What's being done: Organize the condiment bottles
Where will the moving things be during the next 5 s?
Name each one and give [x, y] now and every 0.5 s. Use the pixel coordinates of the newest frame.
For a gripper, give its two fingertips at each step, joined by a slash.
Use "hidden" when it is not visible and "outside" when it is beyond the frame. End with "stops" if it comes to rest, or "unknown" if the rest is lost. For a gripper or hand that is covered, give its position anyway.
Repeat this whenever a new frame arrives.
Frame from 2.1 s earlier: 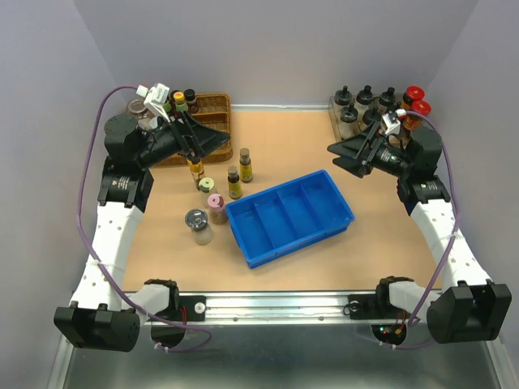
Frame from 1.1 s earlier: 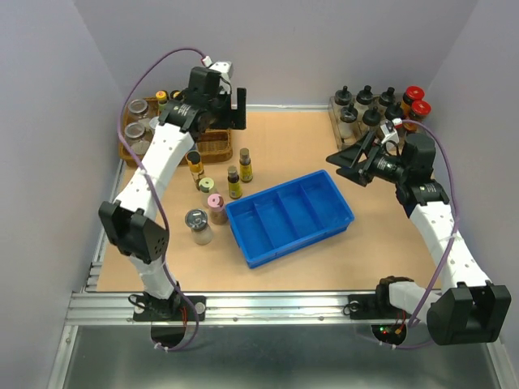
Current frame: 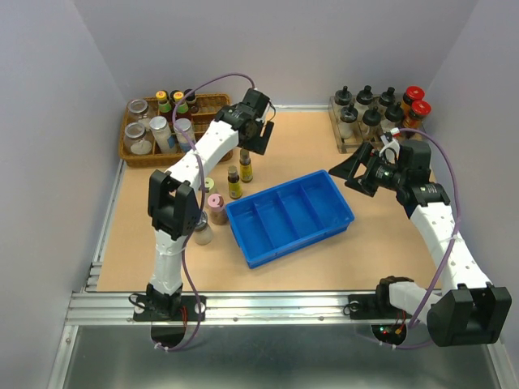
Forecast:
yellow-label small bottle: [246, 165] [246, 165] [250, 162] [282, 141] [315, 167] [313, 180] stops
robot's left gripper: [235, 143]/[258, 152] [238, 152]/[257, 159] [243, 154]/[253, 157] [277, 127]/[287, 132] [314, 156]/[323, 163] [310, 170]/[318, 177] [307, 159]/[328, 175] [271, 121]/[300, 134] [215, 157]/[243, 163] [222, 168]/[247, 174] [228, 170]/[248, 175]
robot's right gripper: [329, 170]/[343, 181] [329, 170]/[343, 181] [329, 171]/[343, 182] [338, 166]/[356, 179] [367, 156]/[387, 174] [369, 159]/[389, 178] [368, 160]/[388, 179] [366, 160]/[387, 179] [362, 162]/[382, 180] stops

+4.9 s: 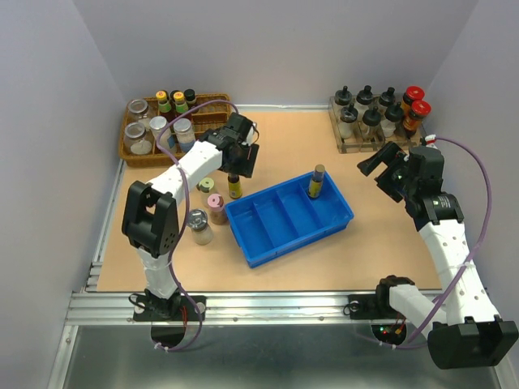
yellow-label small bottle: [234, 182] [234, 182] [234, 173] [278, 171] [321, 190] [322, 197] [324, 199] stops
robot's left gripper: [228, 170]/[248, 175] [230, 171]/[242, 175] [232, 160]/[242, 163] [276, 159]/[285, 164] [320, 175]/[329, 182] [323, 186]/[331, 192] [324, 188]/[332, 194] [321, 183]/[339, 197] [306, 152]/[332, 167] [202, 153]/[232, 153] [176, 155]/[204, 149]
robot's right gripper: [360, 163]/[381, 180] [360, 163]/[381, 180] [361, 162]/[381, 180] [363, 162]/[383, 180] [366, 162]/[387, 180] [370, 162]/[391, 181] [370, 164]/[391, 183] [370, 164]/[391, 183] [370, 164]/[391, 183] [364, 167]/[385, 184] [357, 169]/[379, 185]

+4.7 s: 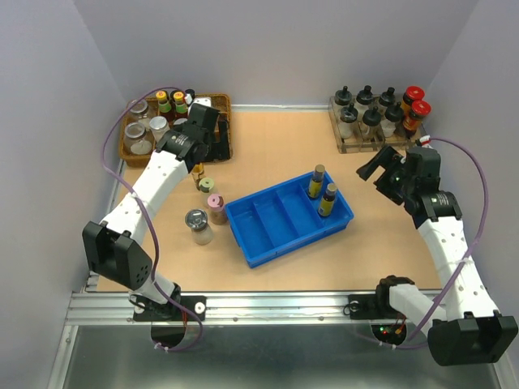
tall bottle with gold collar and black cap: [197, 170] [197, 170] [197, 170] [198, 170] [202, 165] [235, 157] [280, 168] [293, 186] stops
robot's left gripper: [191, 155]/[221, 152] [180, 155]/[208, 151] [185, 159]/[210, 156] [188, 160]/[206, 158] [189, 161]/[204, 160] [224, 140]/[239, 142] [279, 147]/[292, 155] [291, 170]/[302, 180] [291, 173]/[302, 182] [293, 170]/[303, 180] [293, 169]/[305, 180]

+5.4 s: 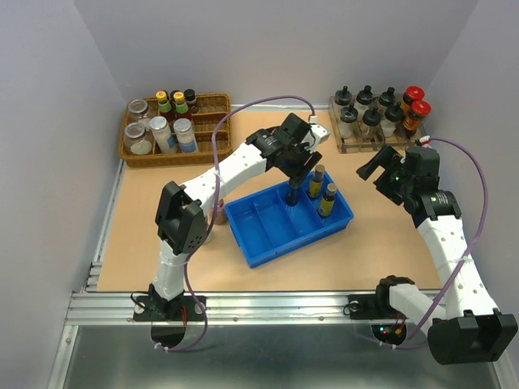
shaker with pale green cap: hidden [208, 192] [208, 192] [208, 192] [212, 189] [228, 175] [251, 170] [266, 191] [269, 201] [269, 207] [271, 207]
robot's left gripper: [290, 166]/[304, 179] [270, 145]/[289, 158] [192, 161]/[215, 160] [197, 175]/[220, 174] [197, 184]/[219, 184] [197, 179]/[213, 179] [244, 160]/[259, 167] [264, 183]/[276, 193] [266, 190]/[277, 200] [266, 195]/[278, 206] [264, 192]/[281, 206]

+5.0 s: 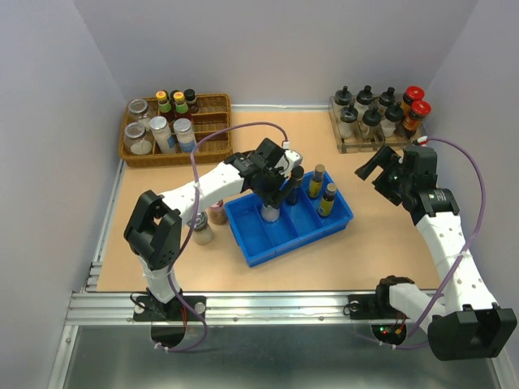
shaker with pink cap: [217, 209] [217, 209] [217, 209] [217, 209] [217, 204] [216, 197] [224, 193] [261, 199] [264, 205] [272, 214] [277, 221]
robot's left gripper: [265, 191]/[281, 205] [242, 148]/[267, 159] [208, 180]/[232, 185] [208, 195]/[231, 200] [207, 198]/[228, 201] [207, 202]/[221, 204] [209, 176]/[225, 178] [250, 193]/[263, 202] [250, 197]/[263, 207] [268, 208]/[280, 220] [269, 211]/[281, 223]

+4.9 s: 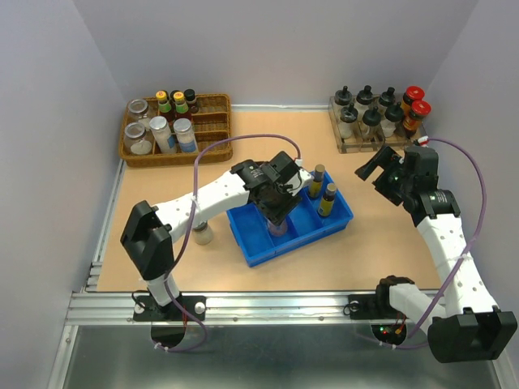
glass grinder jar with dark lid: [200, 227] [200, 227] [200, 227] [200, 227] [200, 227] [200, 227] [209, 219] [230, 203] [238, 203] [242, 208] [244, 208]
robot's left gripper: [269, 212]/[280, 223] [270, 210]/[282, 221] [270, 200]/[290, 219] [215, 174]/[245, 178] [185, 212]/[214, 210] [187, 219]/[211, 217] [183, 201]/[207, 198] [214, 178]/[237, 182] [229, 187]/[250, 194] [233, 195]/[253, 203] [237, 194]/[257, 202]

